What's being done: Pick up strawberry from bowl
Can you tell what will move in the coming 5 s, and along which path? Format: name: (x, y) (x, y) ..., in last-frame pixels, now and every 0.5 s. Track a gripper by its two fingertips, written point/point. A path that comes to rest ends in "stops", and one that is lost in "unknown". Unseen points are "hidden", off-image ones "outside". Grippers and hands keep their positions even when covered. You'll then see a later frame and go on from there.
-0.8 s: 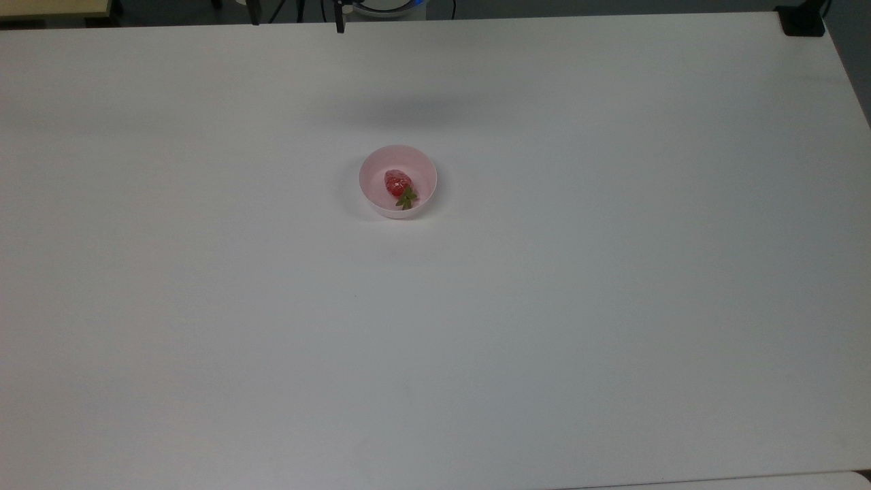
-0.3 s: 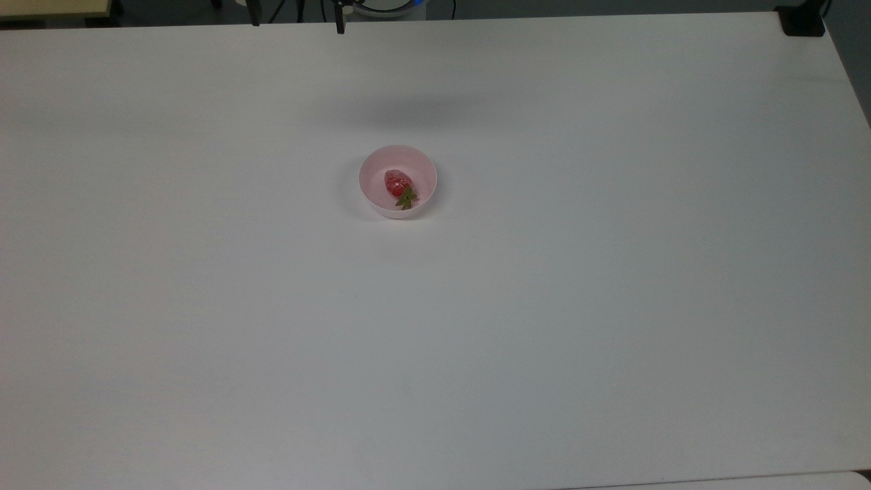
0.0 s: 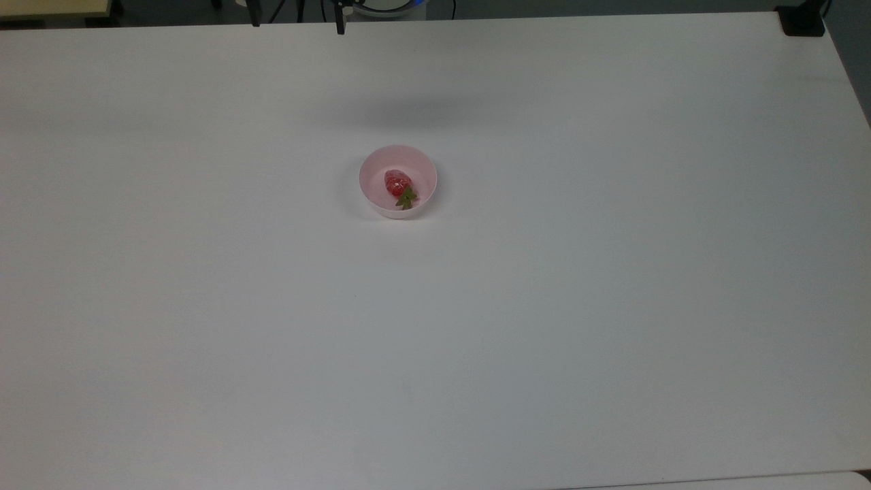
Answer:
red toy strawberry: (400, 188) (400, 188) (400, 188) (400, 188) (400, 188) (404, 189) (401, 184) (349, 171) (282, 191) (299, 208) (308, 216)
gripper: (263, 20)/(336, 27) (275, 49)/(347, 36) (326, 115)/(390, 104) (368, 167)/(405, 164) (390, 186)/(429, 182) (398, 193)/(429, 191) (399, 193)/(424, 192) (351, 167)/(378, 165) (279, 190)/(305, 188) (279, 208)/(321, 205) (235, 98)/(303, 104)

